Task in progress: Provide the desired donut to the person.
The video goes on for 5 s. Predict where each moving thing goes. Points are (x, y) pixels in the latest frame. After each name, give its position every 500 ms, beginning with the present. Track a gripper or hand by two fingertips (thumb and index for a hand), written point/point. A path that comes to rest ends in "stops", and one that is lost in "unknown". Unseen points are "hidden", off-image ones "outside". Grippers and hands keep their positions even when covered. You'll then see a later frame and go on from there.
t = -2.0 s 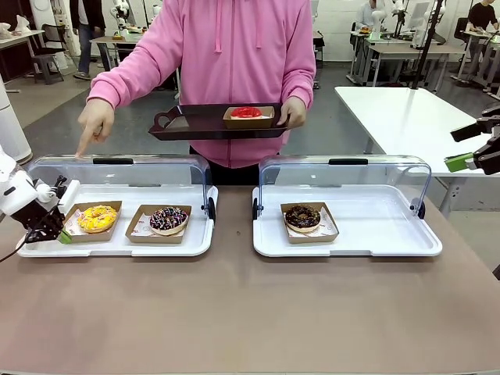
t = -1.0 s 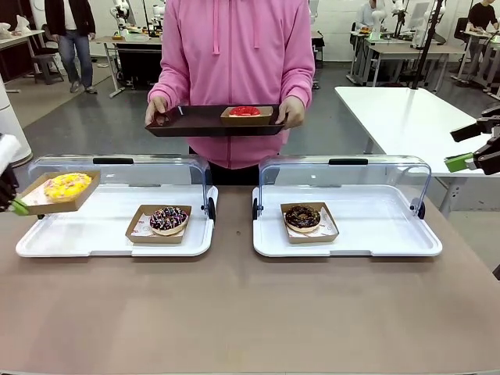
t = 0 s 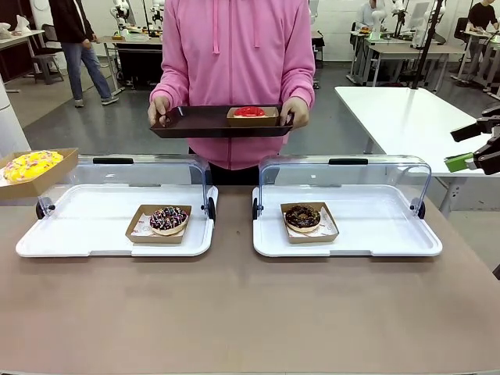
yellow donut in cardboard box: (30, 173) (36, 174) (34, 172) (33, 171) (33, 170) (33, 170) (33, 170) (41, 165) (85, 146) (157, 130) (184, 135)
red donut in cardboard box: (252, 116) (252, 116) (252, 116) (253, 115) (255, 131) (255, 142) stops
dark brown serving tray: (222, 121) (221, 121) (222, 120) (223, 120) (222, 135) (221, 146) stops
hand on the left: (163, 114)/(153, 125) (162, 113)/(153, 124) (162, 113)/(154, 124) (161, 113)/(155, 124) (148, 128)/(142, 141) (141, 140)/(134, 153) (141, 140)/(134, 154) (140, 138)/(133, 154) stops
hand on the right: (282, 124)/(289, 128) (282, 123)/(288, 128) (284, 120)/(289, 129) (286, 116)/(290, 129) (293, 133)/(299, 144) (296, 145)/(305, 155) stops
robot's left gripper: outside outside outside outside outside outside outside outside (55, 158)/(55, 157) (133, 143)/(134, 143) (161, 146)/(161, 146)

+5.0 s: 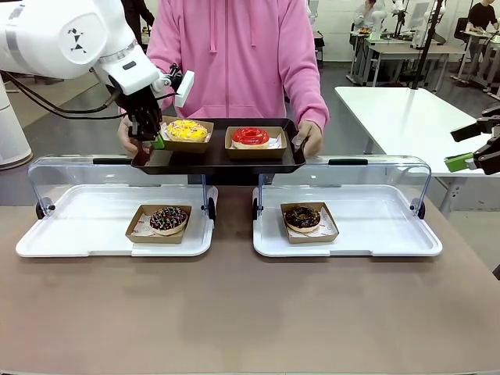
yellow donut in cardboard box: (184, 135) (187, 139) (188, 141) (188, 140) (191, 135) (209, 126) (330, 114) (367, 125) (403, 136) (432, 145) (432, 145)
red donut in cardboard box: (255, 142) (255, 142) (256, 141) (256, 139) (256, 135) (265, 120) (342, 102) hidden hidden hidden (412, 130)
dark brown serving tray: (220, 146) (220, 146) (221, 145) (221, 143) (225, 138) (239, 125) (336, 112) (365, 121) (395, 131) (418, 139) (418, 139)
hand on the left: (138, 137)/(134, 153) (138, 137)/(134, 153) (139, 137)/(135, 153) (142, 135)/(137, 151) (154, 130)/(148, 145) (169, 123)/(169, 141) (321, 125)/(325, 132) (365, 134)/(365, 143) (410, 143)/(405, 154) (423, 150)/(416, 162) (334, 150)/(329, 161)
hand on the right: (295, 144)/(305, 155) (295, 144)/(305, 155) (295, 143)/(305, 154) (296, 143)/(304, 151) (295, 138)/(302, 147) (295, 114)/(305, 126) (347, 90)/(355, 91) outside outside outside outside
robot's left gripper: (161, 146)/(161, 146) (165, 149)/(165, 149) (162, 156)/(169, 136) (154, 150)/(163, 128) (150, 154)/(161, 131) (151, 155)/(162, 133) (151, 155)/(162, 133) (151, 155)/(162, 133) (134, 150)/(146, 129) (46, 155)/(61, 131) outside/(7, 150)

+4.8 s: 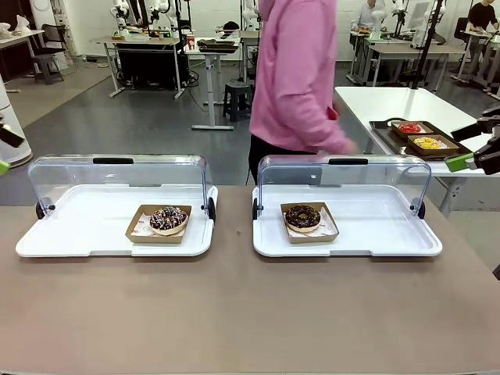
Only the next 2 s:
hand on the left: (355, 148)/(352, 159) (312, 152)/(306, 165) (311, 153)/(304, 167) (307, 169)/(300, 181) (304, 184)/(297, 195)
robot's left gripper: (9, 170)/(24, 144) outside outside outside outside

